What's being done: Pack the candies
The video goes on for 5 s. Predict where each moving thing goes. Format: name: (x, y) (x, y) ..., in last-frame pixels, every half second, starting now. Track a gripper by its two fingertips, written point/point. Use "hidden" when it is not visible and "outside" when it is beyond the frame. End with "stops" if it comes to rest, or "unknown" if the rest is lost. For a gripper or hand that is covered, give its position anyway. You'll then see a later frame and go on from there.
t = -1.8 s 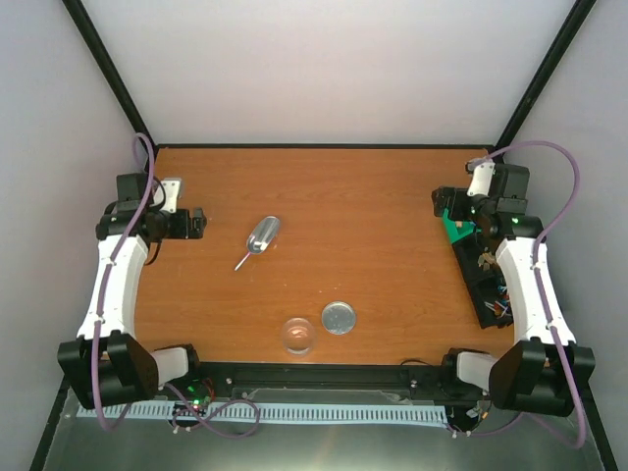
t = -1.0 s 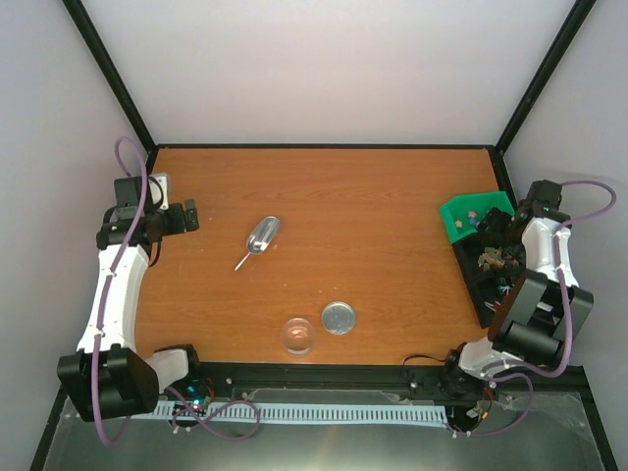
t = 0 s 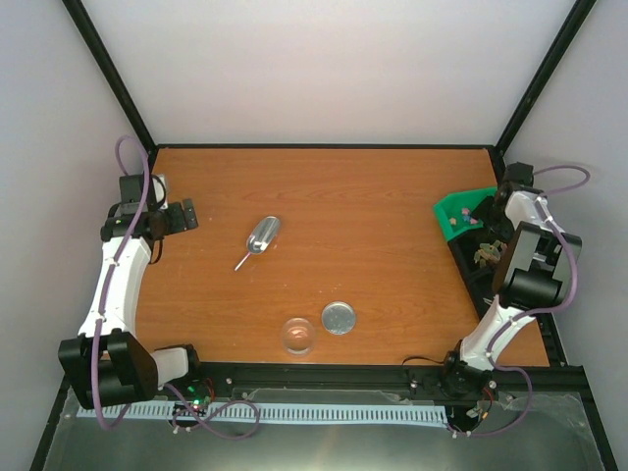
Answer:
green and black three-compartment candy bin: (490, 254) (450, 242) (411, 230) (389, 223) (385, 222) (385, 222) (383, 221) (371, 223) (366, 226) (360, 228) (346, 230)
metal scoop: (260, 239) (260, 239) (260, 239) (260, 239) (260, 239) (260, 239) (260, 239) (260, 239) (260, 239) (260, 239) (247, 232)
robot's left gripper: (155, 221)/(192, 212) (151, 222)/(189, 212) (151, 224)/(189, 215) (169, 224)/(205, 223) (192, 214)/(222, 216) (183, 215)/(217, 219) (180, 216)/(214, 221) (204, 221)/(229, 226) (241, 219)/(254, 224) (261, 226)/(267, 230) (249, 225)/(250, 225)
robot's right gripper: (478, 219)/(496, 234) (453, 215)/(471, 224) (389, 206)/(407, 208) (335, 219)/(352, 211) (336, 211)/(366, 202) (347, 197)/(377, 197) (354, 206)/(370, 207) (340, 215)/(354, 214) (335, 224)/(349, 221) (331, 229)/(345, 224) (316, 237)/(328, 229)

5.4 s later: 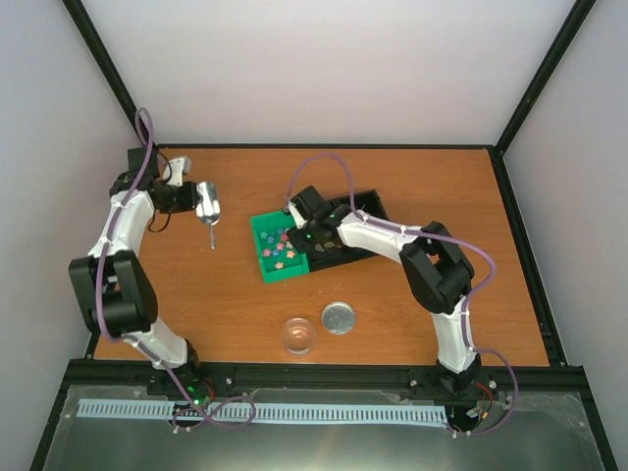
green and black three-compartment candy bin: (321, 235) (300, 244) (289, 249) stops
metal scoop: (208, 209) (197, 192) (192, 184) (196, 188) (200, 192) (202, 193) (205, 194) (227, 191) (282, 205) (299, 225) (306, 238)
robot's left gripper: (201, 199)/(202, 199) (180, 184)/(181, 184) (172, 183)/(173, 182) (180, 189)/(180, 188) (188, 197)/(188, 195) (194, 196)/(194, 195) (195, 198)/(196, 197) (179, 195)/(200, 173) (210, 201)/(232, 205) (241, 216)/(255, 230) (243, 221)/(251, 228)
robot's right gripper: (290, 242)/(303, 233) (260, 259)/(272, 246) (245, 227)/(268, 197) (220, 207)/(237, 179) (219, 212)/(227, 195) (220, 206)/(226, 192) (225, 205)/(226, 203) (241, 201)/(242, 199) (300, 210)/(301, 209) (324, 236)/(325, 235) (325, 242)/(326, 241)

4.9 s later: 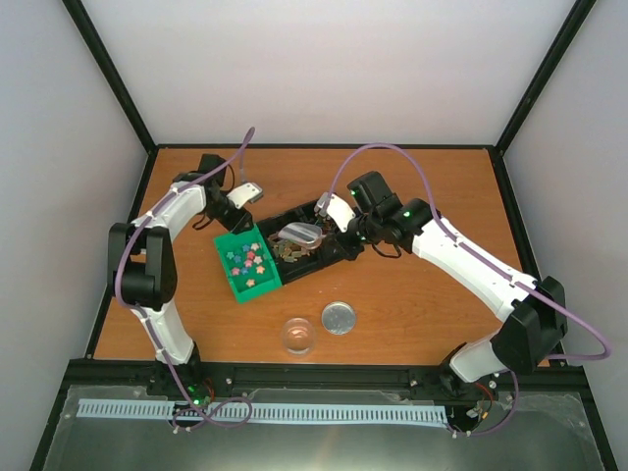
green and black three-compartment candy bin: (289, 248) (285, 237) (279, 237) stops
metal scoop: (306, 236) (306, 244) (297, 264) (289, 269) (281, 270) (272, 271) (264, 273) (266, 268) stops
robot's left gripper: (242, 220)/(252, 228) (240, 233)/(243, 235) (235, 242)/(238, 243) (233, 250)/(236, 250) (232, 251)/(235, 251) (233, 252)/(236, 252) (234, 254)/(237, 254) stops
robot's right gripper: (325, 242)/(326, 240) (324, 248)/(325, 247) (312, 266)/(313, 265) (303, 268)/(303, 267) (302, 270)/(302, 268) (294, 273)/(294, 271) (281, 276)/(281, 274) (288, 276)/(288, 274) (282, 275)/(283, 273) (291, 262)/(291, 260) (295, 269)/(296, 267)

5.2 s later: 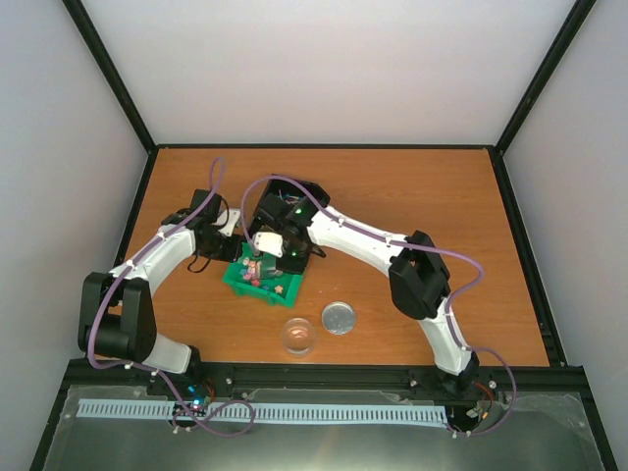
metal scoop: (270, 267) (265, 269) (266, 267) (268, 265) (271, 264) (278, 271) (285, 278) (281, 276) stops
robot's left gripper: (238, 253)/(241, 253) (238, 253)/(241, 253) (239, 253)/(243, 253) (239, 253)/(243, 253) (239, 252)/(242, 253) (228, 233)/(252, 236) (252, 225)/(263, 246) (270, 252)/(274, 271) (279, 260)/(280, 268) (279, 267)/(279, 267) (280, 267)/(280, 267)
robot's right gripper: (288, 268)/(289, 266) (280, 272)/(280, 271) (289, 273)/(290, 272) (291, 272)/(292, 270) (292, 275)/(293, 273) (300, 269)/(300, 268) (314, 280)/(314, 278) (308, 276)/(307, 274) stops

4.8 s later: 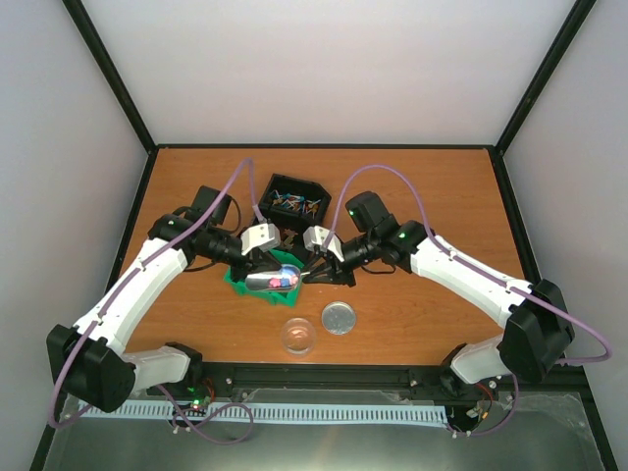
metal scoop: (279, 279) (280, 277) (281, 277) (291, 286) (306, 301) (321, 316) (323, 323) (322, 318) (320, 297) (305, 274) (296, 273)
robot's left gripper: (280, 267)/(280, 267) (281, 266)/(281, 266) (283, 265)/(283, 265) (283, 265)/(283, 266) (267, 238)/(277, 262) (253, 227)/(272, 252) (248, 223)/(270, 247) (247, 224)/(269, 248) (235, 227)/(261, 246) (221, 236)/(241, 244) (228, 249)/(241, 254)
robot's right gripper: (304, 280)/(303, 272) (307, 274)/(306, 268) (308, 273)/(307, 268) (307, 272)/(307, 270) (329, 288)/(328, 286) (344, 310)/(343, 308) (344, 317)/(344, 315) (342, 313)/(342, 311) (336, 292)/(336, 290) (316, 267)/(316, 265) (305, 273)/(305, 271)

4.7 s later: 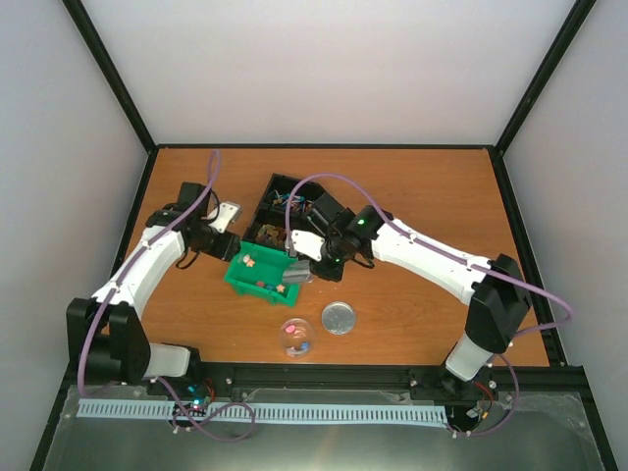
metal scoop: (302, 272) (292, 273) (276, 273) (263, 273) (266, 272) (269, 270) (271, 272) (282, 281) (307, 302) (325, 316) (330, 314)
robot's left gripper: (222, 243)/(239, 250) (232, 252)/(242, 255) (237, 254)/(241, 255) stops
robot's right gripper: (313, 270)/(314, 268) (299, 272)/(299, 270) (288, 273)/(289, 271) (271, 274)/(272, 272) (280, 283)/(280, 281) (285, 273)/(286, 272) (292, 272)/(292, 270) (304, 277)/(303, 275) (336, 308)/(335, 306) (345, 310)/(344, 308) (347, 305)/(347, 303)

